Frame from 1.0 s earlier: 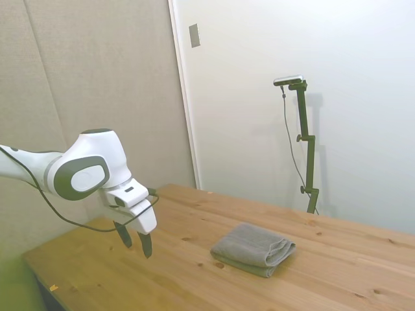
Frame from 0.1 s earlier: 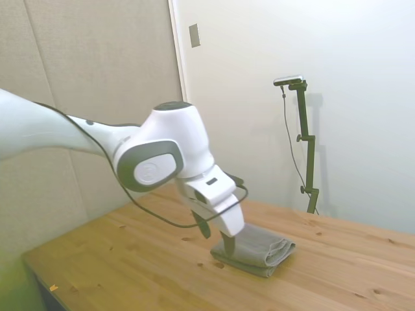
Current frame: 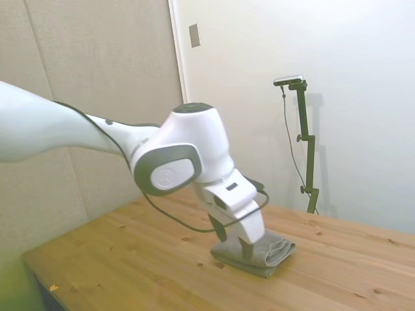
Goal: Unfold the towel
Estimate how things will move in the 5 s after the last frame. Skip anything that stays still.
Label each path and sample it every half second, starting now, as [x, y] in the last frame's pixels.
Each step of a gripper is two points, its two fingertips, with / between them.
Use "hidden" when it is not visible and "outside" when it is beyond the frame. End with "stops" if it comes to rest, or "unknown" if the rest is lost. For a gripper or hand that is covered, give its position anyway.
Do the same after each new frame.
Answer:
gray towel: [253, 249] [253, 249] [253, 249] [253, 249] [253, 249] [253, 250] [253, 250] [252, 250] [252, 246] [241, 238] [233, 238]
gripper: [257, 262]/[234, 242] [291, 268]/[265, 247] [292, 272]/[268, 249] [283, 273]/[261, 249] [276, 271]/[255, 248] [269, 266]/[254, 250] [266, 260]/[259, 253] [262, 248]/[262, 248] [241, 217]/[241, 217] [210, 201]/[210, 201] [189, 208]/[189, 208]

